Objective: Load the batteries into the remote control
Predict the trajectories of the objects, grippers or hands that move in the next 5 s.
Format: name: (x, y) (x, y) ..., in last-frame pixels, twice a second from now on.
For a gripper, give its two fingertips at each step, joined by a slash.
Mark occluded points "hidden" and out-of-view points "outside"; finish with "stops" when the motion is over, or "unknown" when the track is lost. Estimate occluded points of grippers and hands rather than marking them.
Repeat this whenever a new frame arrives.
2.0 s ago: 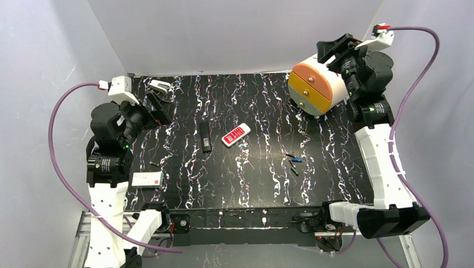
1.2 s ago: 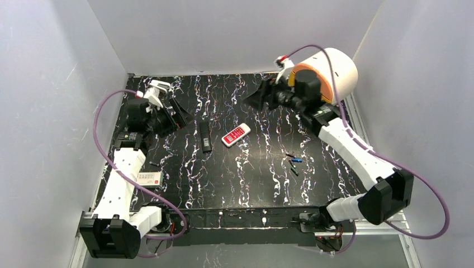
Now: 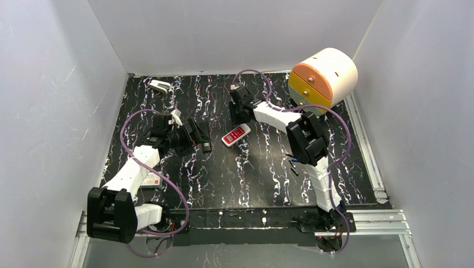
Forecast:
red and white remote control: (236, 135) (240, 144) (241, 154) (241, 154) (241, 154) (236, 147) (229, 134) (222, 118) (221, 120) (218, 124) (214, 129)
left gripper: (208, 138)/(197, 147) (212, 142)/(198, 149) (209, 144)/(196, 150) (202, 145)/(191, 151) (201, 146)/(190, 152) (205, 143)/(193, 150) (210, 134)/(197, 142) (217, 117)/(205, 128) (219, 113)/(209, 123) (220, 115)/(211, 124) (217, 117)/(209, 128)
right gripper: (232, 123)/(241, 124) (237, 134)/(247, 134) (238, 143)/(249, 146) (239, 149)/(244, 160) (241, 150)/(244, 163) (238, 142)/(238, 154) (232, 132)/(232, 142) (224, 122)/(229, 130) (222, 122)/(228, 131) (220, 126)/(226, 135) (221, 121)/(231, 130)

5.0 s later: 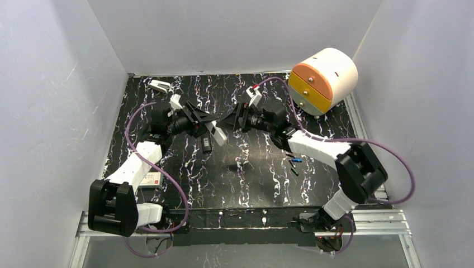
red and white remote control: (213, 130) (213, 126) (213, 118) (211, 107) (209, 104) (209, 102) (212, 104) (212, 105) (211, 105) (204, 99) (196, 98)
small white battery cover: (221, 138) (222, 135) (223, 127) (221, 117) (219, 115) (220, 113) (222, 115) (222, 115) (222, 116) (219, 120) hidden
left gripper: (216, 118)/(208, 129) (213, 116)/(206, 129) (212, 107)/(204, 119) (212, 100)/(204, 111) (211, 101)/(204, 109) (211, 99)/(204, 107) (213, 101)/(206, 109) (213, 102)/(206, 109) (213, 102)/(205, 110) (205, 96)/(198, 104) (196, 96)/(190, 103)
right gripper: (221, 121)/(232, 130) (216, 133)/(226, 142) (220, 125)/(230, 133) (217, 112)/(225, 121) (216, 110)/(224, 118) (217, 108)/(224, 118) (220, 111)/(227, 118) (220, 112)/(227, 119) (219, 113)/(226, 119) (222, 114)/(226, 121) (231, 119)/(234, 125)

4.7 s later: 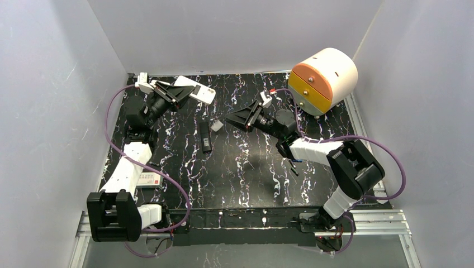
red and white remote control: (195, 90) (197, 107) (203, 113) (209, 119) (214, 127) (220, 134) (223, 143) (222, 149) (216, 143) (206, 136) (205, 135)
small white battery cover: (216, 125) hidden hidden hidden hidden (210, 113) stops
left gripper: (195, 87)/(189, 94) (197, 104)/(190, 111) (204, 110)/(197, 116) (209, 117)/(203, 122) (212, 124)/(207, 129) (215, 132)/(211, 136) (219, 141)/(214, 144) (219, 147)/(214, 150) (216, 142)/(211, 145) (209, 135)/(204, 139) (208, 135)/(203, 138)
right gripper: (227, 116)/(227, 121) (235, 122)/(241, 129) (233, 120)/(240, 127) (232, 123)/(239, 128) (232, 132)/(238, 136) (231, 142)/(237, 144) (233, 151)/(238, 152) (233, 156)/(238, 156) (242, 147)/(250, 149) (269, 143)/(277, 144) (280, 151)/(288, 150)

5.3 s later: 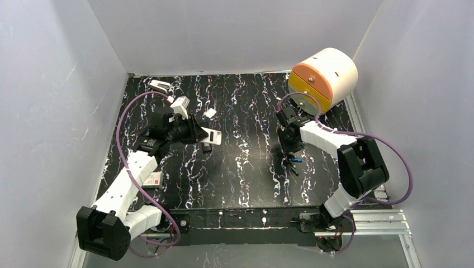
red and white remote control: (204, 135) (204, 135) (204, 135) (204, 135) (204, 135) (213, 130) (223, 120) (230, 109) (233, 103) stops
black battery with copper tip: (290, 155) (289, 155) (287, 153) hidden hidden hidden hidden (248, 99) stops
left gripper: (208, 135)/(203, 138) (208, 135)/(203, 138) (208, 135)/(203, 138) (208, 135)/(203, 138) (208, 135)/(203, 138) (214, 129)/(209, 133) (221, 120)/(216, 124) (226, 108)/(221, 113) (228, 102)/(223, 107) stops
right gripper: (285, 155)/(293, 154) (285, 156)/(291, 154) (281, 153)/(285, 152) (268, 152)/(274, 151) (266, 152)/(272, 152) (261, 142)/(266, 142) (253, 118)/(257, 121) (247, 95)/(250, 101) stops

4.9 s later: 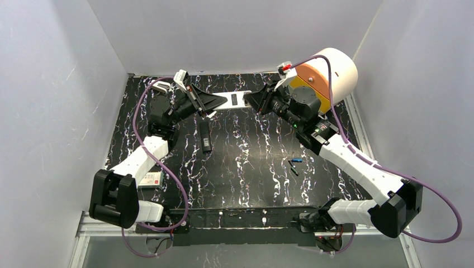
right gripper: (245, 96)/(248, 101) (245, 95)/(248, 101) (246, 95)/(249, 100) (247, 93)/(249, 99) (244, 88)/(249, 95) (242, 84)/(251, 100) (236, 83)/(246, 103) (237, 85)/(247, 105) (236, 87)/(247, 106) (236, 88)/(247, 107) (239, 83)/(250, 106)

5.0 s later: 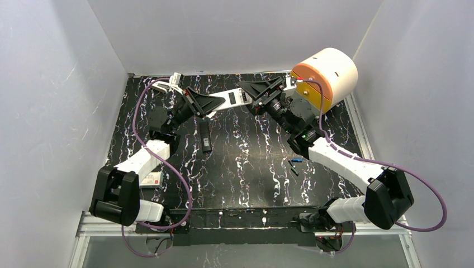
red and white remote control: (230, 98) (230, 98) (230, 98) (228, 103) (226, 114) (225, 123) (224, 126) (224, 127) (225, 129) (231, 141) (234, 142)
black battery with copper tip: (244, 96) (244, 96) (244, 96) (242, 101) (239, 113) (237, 122) (236, 126) (236, 126) (237, 129) (242, 144) (245, 145)
green and black battery: (294, 172) (294, 172) (294, 172) (294, 172) (294, 172) (294, 172) (294, 172) (294, 173) hidden hidden (250, 150)
left gripper: (225, 99)/(220, 104) (225, 99)/(220, 103) (225, 99)/(220, 103) (224, 104)/(219, 108) (222, 115)/(217, 119) (221, 123)/(217, 127) (221, 126)/(216, 130) (221, 127)/(216, 130) (222, 128)/(217, 132) (228, 140)/(224, 143) (232, 140)/(227, 143)
right gripper: (239, 83)/(250, 106) (241, 90)/(247, 101) (244, 93)/(247, 98) (254, 92)/(259, 99) (271, 109)/(280, 117) (285, 151)/(294, 154) (291, 168)/(298, 169) (290, 173)/(296, 172) (286, 172)/(291, 172) (259, 156)/(263, 158) (249, 149)/(252, 152)

